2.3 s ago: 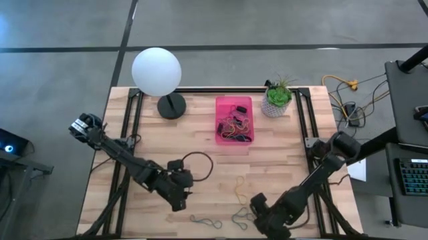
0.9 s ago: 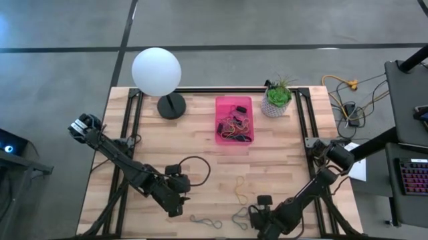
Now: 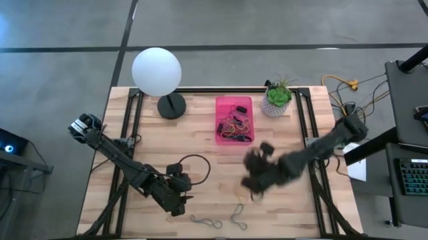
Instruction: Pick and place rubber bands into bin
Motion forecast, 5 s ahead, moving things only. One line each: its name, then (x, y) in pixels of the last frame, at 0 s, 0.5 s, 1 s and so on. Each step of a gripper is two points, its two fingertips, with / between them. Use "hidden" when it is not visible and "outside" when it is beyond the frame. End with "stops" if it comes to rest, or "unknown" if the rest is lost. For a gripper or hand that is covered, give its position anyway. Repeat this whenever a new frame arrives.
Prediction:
gray rubber band: (246, 182) (232, 124) stops
gray rubber band: (206, 222) (206, 222) (206, 222) (206, 222) (206, 222) (206, 222) (206, 222) (206, 222) (214, 187) (224, 150) (232, 128)
robot's left gripper: (192, 187)/(193, 196) (193, 185)/(195, 194) (193, 184)/(193, 194) (193, 212)/(189, 221) (197, 217)/(194, 226) (197, 216)/(194, 225) (199, 219)/(195, 228) (195, 221)/(195, 223) (203, 193)/(203, 193) (231, 111)/(231, 111) (233, 120)/(235, 124)
robot's right gripper: (245, 162)/(245, 162) (237, 117)/(238, 115) (239, 147)/(240, 138) (247, 178)/(247, 168) (249, 179)/(250, 169) (250, 178)/(251, 169) (251, 178)/(252, 169) (251, 178)/(252, 168) (256, 181)/(257, 171) (272, 175)/(275, 166) (273, 174)/(276, 166)

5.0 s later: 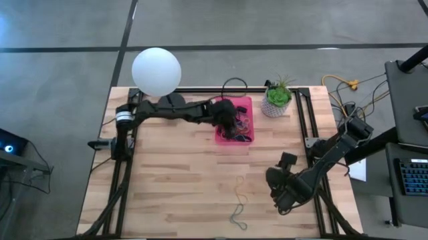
gray-green rubber band: (238, 217) (238, 217) hidden hidden hidden (227, 135) (228, 122) (232, 122) stops
robot's left gripper: (233, 120)/(235, 124) (214, 158)/(214, 164) (193, 178)/(195, 184) (192, 186)/(194, 193) (192, 186)/(194, 193) (193, 183)/(195, 190) (194, 180)/(196, 187) (208, 176)/(208, 183) (235, 189)/(232, 195) (240, 191)/(236, 197) (235, 191)/(234, 194)
robot's right gripper: (273, 174)/(276, 166) (254, 199)/(251, 189) (243, 219)/(238, 210) (235, 218)/(230, 210) (234, 211)/(234, 211) (230, 140)/(230, 140) (236, 120)/(238, 116) (249, 169)/(248, 160) (267, 183)/(270, 174) stops

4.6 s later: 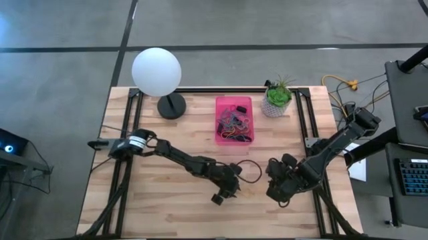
yellow rubber band: (243, 188) (242, 188) (239, 182) (239, 124) (233, 120) (232, 118) (230, 116) stops
robot's left gripper: (240, 191)/(236, 196) (235, 192)/(233, 193) (234, 182)/(234, 182) (239, 121)/(239, 121) (237, 113)/(238, 116) (220, 127)/(221, 133) (194, 145)/(193, 150) (177, 141)/(176, 145) (172, 127)/(172, 131) (175, 137)/(176, 140) (173, 141)/(175, 144)
robot's right gripper: (268, 181)/(272, 173) (269, 180)/(273, 172) (269, 180)/(273, 172) (271, 179)/(275, 171) (271, 177)/(275, 169) (271, 182)/(274, 173) (254, 171)/(256, 163) (271, 153)/(269, 146) (279, 140)/(278, 133) (271, 147)/(271, 141) (272, 146)/(272, 140)

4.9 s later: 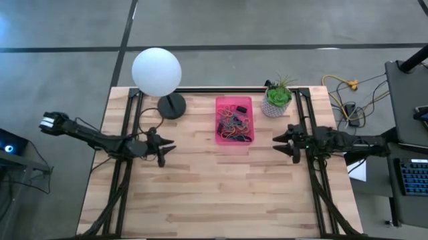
robot's left gripper: (174, 142)/(175, 145) (167, 132)/(168, 135) (163, 120)/(164, 123) (160, 111)/(162, 114) (170, 132)/(170, 137) (170, 136)/(170, 141) (171, 137)/(171, 141) stops

